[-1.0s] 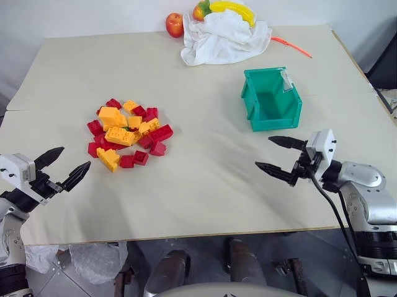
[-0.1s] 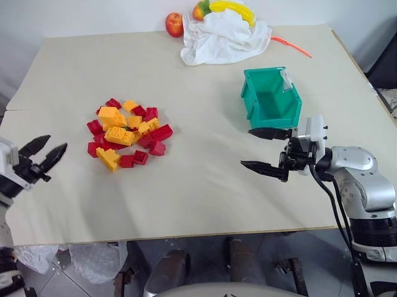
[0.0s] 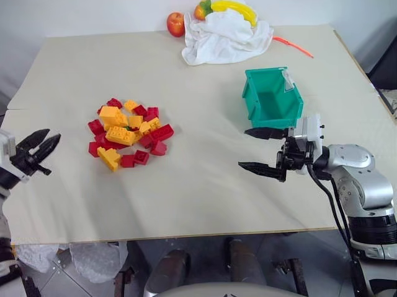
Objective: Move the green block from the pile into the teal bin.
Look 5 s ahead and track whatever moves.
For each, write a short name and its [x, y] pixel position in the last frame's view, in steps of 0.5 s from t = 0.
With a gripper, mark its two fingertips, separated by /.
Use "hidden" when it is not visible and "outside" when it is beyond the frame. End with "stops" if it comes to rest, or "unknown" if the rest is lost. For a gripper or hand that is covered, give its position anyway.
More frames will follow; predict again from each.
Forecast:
green block: [126, 129] [119, 131] hidden [107, 131] [107, 131] [106, 132] [106, 132] [106, 132] [108, 132] [112, 130] [105, 132]
long yellow block: [121, 136] [114, 138] [125, 145] [133, 156] [137, 157] [139, 160] [140, 162] [140, 163] [141, 162] [145, 161] [140, 163]
stepped yellow block: [109, 159] [102, 161] [97, 163] [97, 163] [99, 166] [97, 170] [96, 172] [96, 173] [97, 172] [100, 170] [95, 173]
square yellow block: [110, 115] [103, 118] [138, 131] [140, 143] [143, 143] [141, 143] [140, 144] [140, 144] [142, 144] [146, 142] [140, 144]
red block: [96, 127] [89, 129] hidden [87, 140] [89, 137] hidden [84, 133] [84, 133] [86, 132] [89, 130] [82, 132]
left gripper: [50, 129]/[61, 134] [89, 115]/[91, 117] [131, 118]/[133, 119] [113, 112]/[114, 114] [124, 145]/[125, 147] [122, 152]/[123, 154] [119, 151]/[120, 153] [99, 145]/[103, 148] [71, 136]/[84, 144] [66, 120]/[89, 134] [89, 121]/[108, 137]
right gripper: [244, 132]/[238, 163] [228, 125]/[223, 158] [226, 119]/[222, 151] [228, 118]/[223, 148] [225, 114]/[221, 146] [224, 115]/[221, 146] [224, 116]/[220, 147] [225, 117]/[221, 148] [225, 117]/[222, 148] [223, 115]/[220, 147] [227, 117]/[222, 148]

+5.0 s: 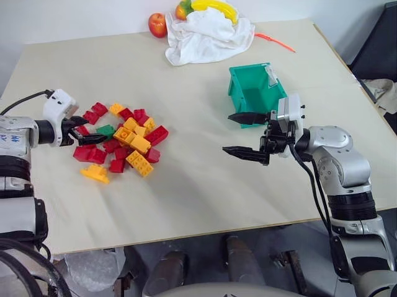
green block: [105, 132] [104, 131] [117, 111] [202, 144] [225, 160] [226, 161] [226, 161] [226, 161] [229, 152] [261, 105] [261, 94]
long yellow block: [140, 163] [140, 163] [141, 162] [145, 160] [148, 159] [148, 158] [148, 158] [148, 157] [145, 157] [145, 159] [141, 161]
stepped yellow block: [95, 173] [95, 173] [96, 172] [100, 168] [102, 166] [104, 166] hidden hidden hidden hidden [95, 170]
red block: [82, 132] hidden [84, 132] [88, 129] [91, 129] [92, 128] [92, 128] [92, 128] hidden [88, 130] [82, 132]
left gripper: [89, 121]/[108, 137] [101, 128]/[112, 137] [112, 107]/[120, 120] [200, 139]/[200, 152] [223, 153]/[221, 166] [202, 126]/[202, 153] [183, 131]/[185, 160] [164, 137]/[169, 167] [160, 134]/[168, 164] [179, 119]/[195, 143] [195, 101]/[213, 125]
right gripper: [227, 117]/[222, 148] [229, 118]/[222, 148] [236, 119]/[230, 149] [264, 136]/[263, 168] [282, 151]/[279, 181] [295, 148]/[288, 178] [264, 150]/[257, 176] [233, 151]/[226, 174] [226, 144]/[219, 158] [262, 97]/[247, 112] [264, 88]/[256, 93]

